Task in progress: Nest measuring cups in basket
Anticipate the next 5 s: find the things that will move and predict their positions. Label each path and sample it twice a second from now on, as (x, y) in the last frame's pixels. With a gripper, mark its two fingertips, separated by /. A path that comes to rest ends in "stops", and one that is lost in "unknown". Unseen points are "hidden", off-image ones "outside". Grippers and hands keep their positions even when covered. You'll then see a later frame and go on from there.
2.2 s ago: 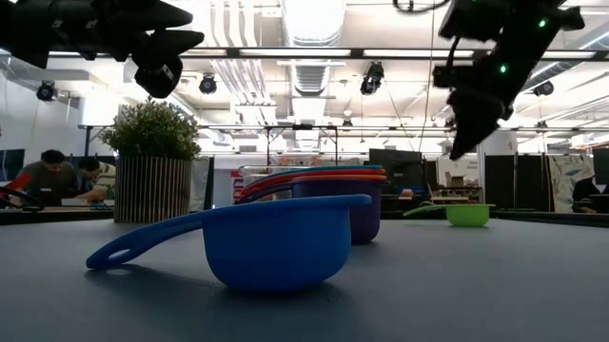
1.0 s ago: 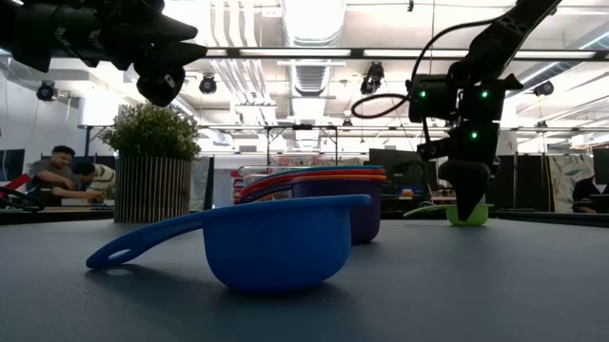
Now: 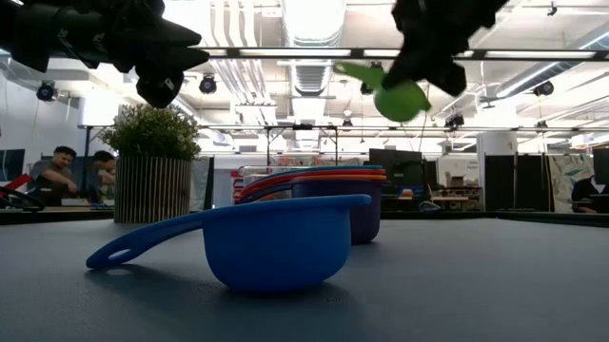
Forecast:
green measuring cup: (394, 95) (337, 95) (332, 127) (328, 154) (327, 166) (326, 177) (325, 180) (325, 180) (325, 180) (332, 180) (335, 181)
robot's left gripper: (207, 56)/(201, 42) (188, 63)/(181, 50) (183, 63)/(176, 50) (184, 64)/(177, 51) (185, 69)/(178, 56) (199, 73)/(196, 62) (235, 91)/(234, 85) (277, 126)/(277, 126) (280, 169)/(280, 169) (272, 177)/(272, 177) (261, 132)/(261, 132)
robot's right gripper: (382, 88)/(382, 88) (322, 90)/(322, 91) (308, 134)/(308, 134) (312, 134)/(318, 139) (280, 109)/(286, 120) (282, 121)/(282, 121) (274, 120)/(274, 120) (256, 168)/(256, 168) (242, 186)/(242, 186) (265, 184)/(265, 184) (271, 103)/(271, 103)

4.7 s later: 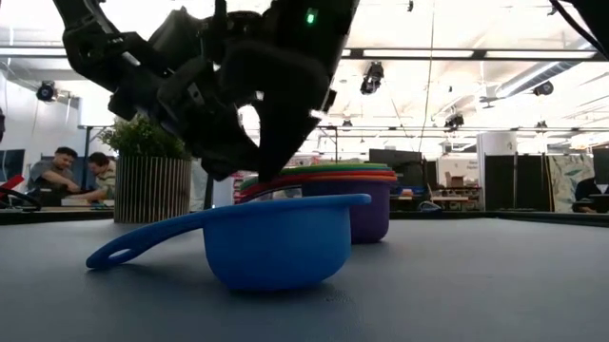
blue measuring cup: (257, 240) (257, 240) (257, 240) (257, 240) (257, 240) (260, 237) (249, 218) (285, 154) (315, 132) (328, 140) (330, 154)
robot's left gripper: (272, 169)/(272, 169) (239, 93)/(239, 93) (193, 31)/(193, 31) (196, 33)/(196, 33) (237, 111)/(198, 96) (257, 210)/(195, 217) (236, 211)/(231, 211) (282, 146)/(280, 147) (309, 115)/(308, 115) (326, 129)/(325, 130) (327, 140)/(326, 141)
robot's right gripper: (266, 177)/(266, 177) (278, 48)/(278, 48) outside outside outside outside outside outside outside stops

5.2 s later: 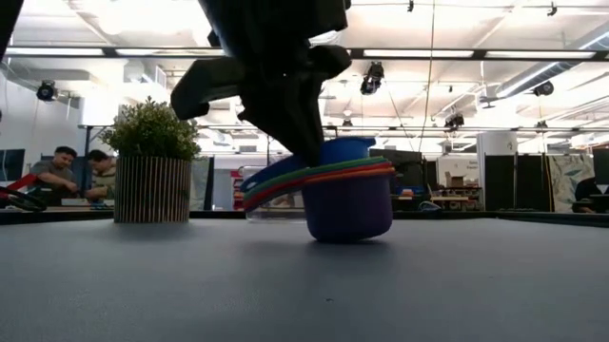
blue measuring cup: (330, 160) (343, 177) stops
yellow measuring cup: hidden hidden hidden hidden hidden hidden hidden hidden hidden (573, 190) (421, 131)
robot's left gripper: (318, 161)/(317, 162) (333, 149)/(323, 155) (313, 38)/(302, 35) outside (234, 13)/outside (236, 23)/(229, 9) (243, 41)/(236, 28) (244, 41)/(237, 28) (244, 41)/(237, 28) (245, 43)/(240, 31) (231, 48)/(225, 38)
robot's right gripper: outside outside outside outside outside outside outside outside outside outside (406, 96)/(406, 96)

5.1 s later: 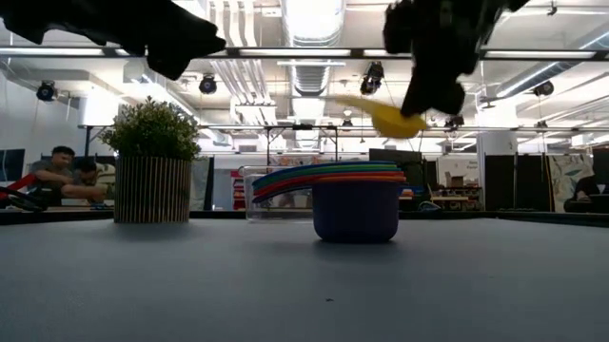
yellow measuring cup: (390, 119) (338, 129) (336, 154) (339, 169) (339, 169) (339, 169) (339, 169) (339, 169) (339, 169) (339, 169) (338, 161)
robot's left gripper: (225, 45)/(218, 35) (195, 53)/(189, 43) (194, 49)/(188, 39) (195, 50)/(188, 40) (200, 61)/(194, 53) (245, 79)/(241, 71) (279, 136)/(273, 130) (276, 176)/(268, 171) (288, 184)/(281, 181) (281, 217)/(275, 219) (279, 213)/(277, 214)
robot's right gripper: (402, 115)/(402, 115) (347, 129)/(347, 130) (347, 144)/(346, 144) (352, 137)/(351, 147) (322, 63)/(323, 73) (363, 6)/(361, 20) (369, 10)/(366, 22) (371, 14)/(368, 24) (371, 18)/(369, 26) stops

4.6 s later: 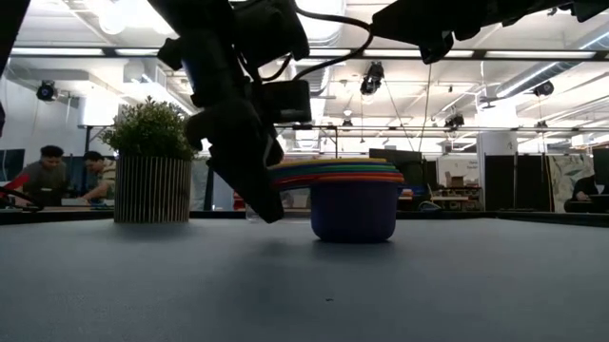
green measuring cup: (343, 181) (341, 171) (340, 161) (321, 123) (311, 112) (315, 151) (318, 174) (319, 191) stops
blue measuring cup: (341, 177) (339, 166) (338, 156) (320, 119) (310, 109) (314, 149) (317, 172) (318, 188) stops
yellow measuring cup: (339, 169) (337, 160) (336, 150) (318, 114) (309, 105) (313, 146) (316, 169) (318, 185) stops
purple measuring cup: (349, 209) (347, 196) (344, 184) (325, 140) (314, 125) (318, 163) (321, 186) (322, 202) stops
red measuring cup: (346, 199) (344, 187) (342, 175) (323, 134) (313, 120) (317, 159) (320, 182) (321, 198) stops
orange measuring cup: (345, 192) (343, 181) (341, 169) (322, 130) (312, 117) (316, 156) (319, 179) (320, 195) stops
teal measuring cup: (344, 186) (343, 175) (341, 165) (322, 126) (312, 114) (316, 153) (319, 176) (320, 192) stops
robot's left gripper: (279, 216)/(273, 218) (281, 212)/(278, 213) (288, 181)/(285, 181) (274, 154)/(271, 153) (272, 133)/(272, 132) (286, 167)/(286, 168) (286, 190)/(286, 191) (288, 194)/(288, 194) (285, 194)/(285, 193) (287, 132)/(288, 128) (249, 44)/(248, 43)
robot's right gripper: (372, 22)/(370, 28) (372, 22)/(370, 28) (373, 27)/(371, 32) (378, 24)/(376, 30) (378, 23)/(376, 29) (381, 35)/(379, 40) (380, 38)/(378, 42) stops

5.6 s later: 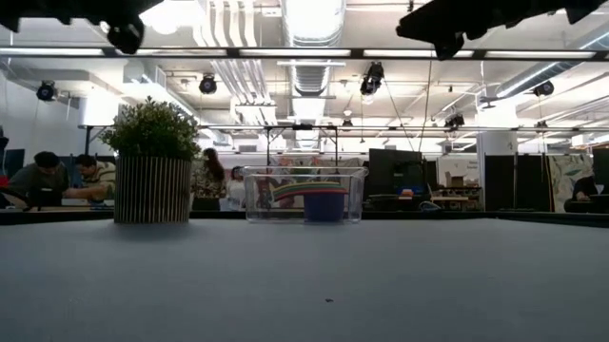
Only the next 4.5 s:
robot's left gripper: (165, 1)/outside (124, 22)/(122, 19) (146, 65)/(144, 63) (152, 78)/(150, 76) (153, 83)/(152, 81) stops
robot's right gripper: (397, 24)/(395, 29) (448, 48)/(445, 53) (461, 63)/(458, 66) (461, 76)/(458, 79) stops

